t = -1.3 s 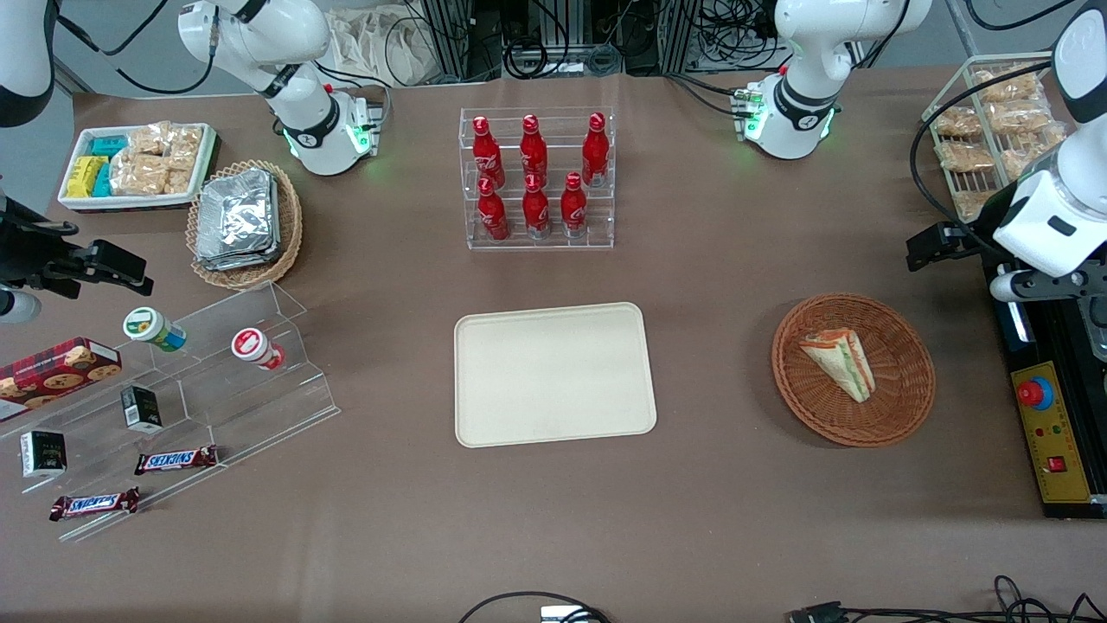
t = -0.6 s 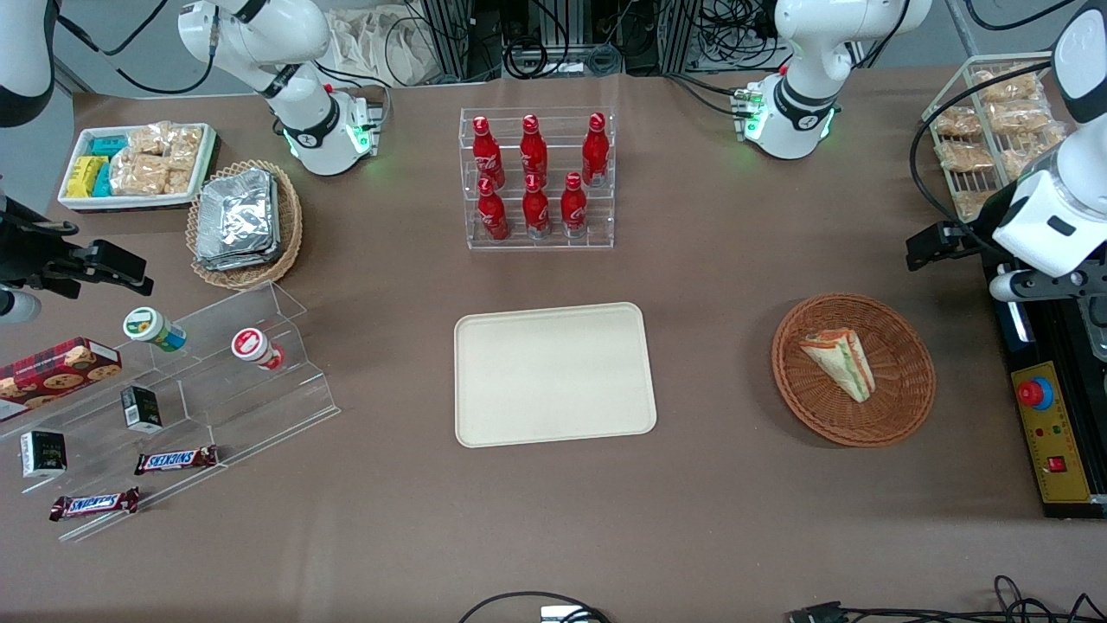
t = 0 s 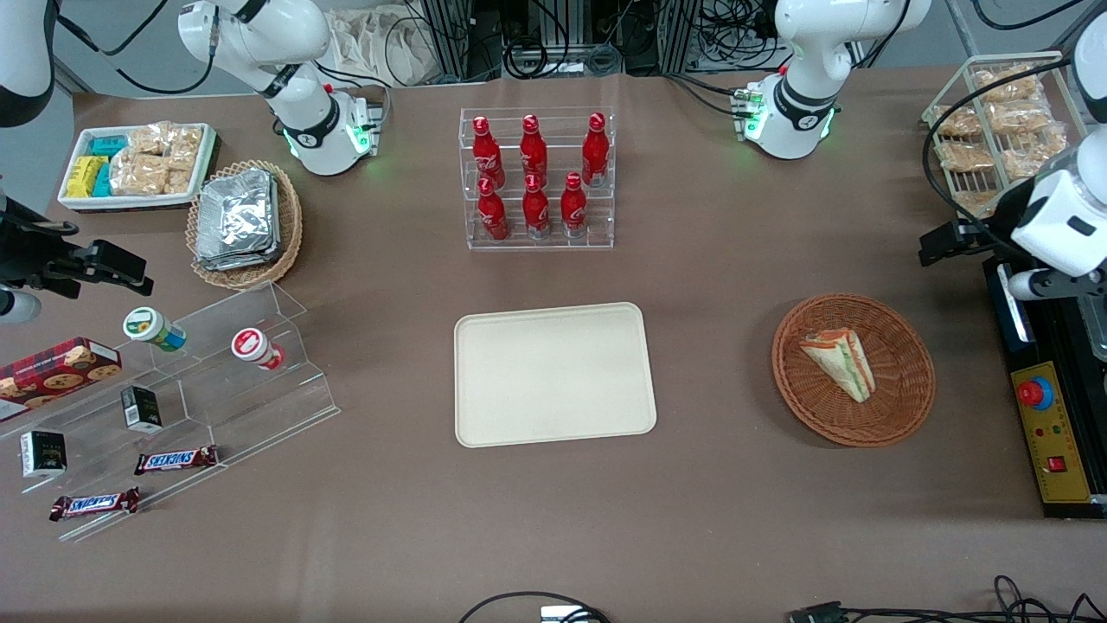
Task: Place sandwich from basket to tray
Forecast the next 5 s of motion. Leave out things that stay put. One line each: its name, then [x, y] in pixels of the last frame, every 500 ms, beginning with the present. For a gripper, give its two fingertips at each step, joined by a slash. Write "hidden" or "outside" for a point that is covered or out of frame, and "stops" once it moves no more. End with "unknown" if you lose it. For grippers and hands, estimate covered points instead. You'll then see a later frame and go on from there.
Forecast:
wrapped triangular sandwich: [841, 362] [841, 362] [841, 362] [841, 362] [841, 362] [841, 362] [841, 362] [841, 362] [848, 361] [826, 349] [761, 331]
gripper: [923, 260]/[991, 252] [927, 270]/[992, 261] [901, 314]/[958, 302] [882, 352]/[925, 330] [849, 369]/[888, 347] [836, 376]/[873, 352] [828, 375]/[863, 352] [822, 369]/[850, 351] [838, 366]/[848, 359] [826, 356]/[839, 351] [748, 337]/[765, 335]

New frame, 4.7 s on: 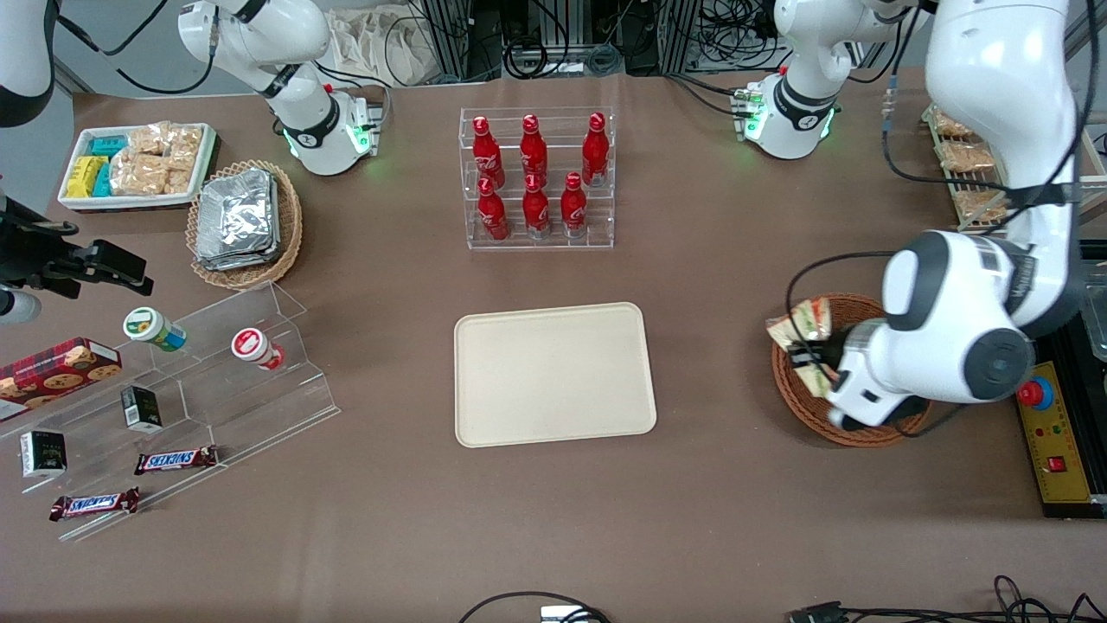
wrapped triangular sandwich: [806, 341] [724, 323] [671, 329] [644, 335] [632, 340] [629, 348] stops
gripper: [794, 348]/[809, 344] [710, 331]/[726, 330] [643, 335]/[658, 335] [621, 339]/[636, 339] [617, 341]/[634, 341] [605, 349]/[648, 350] [647, 370]/[697, 367] [796, 316]/[859, 313] [914, 266]/[982, 262] [901, 257]/[967, 253] [893, 256]/[962, 254]

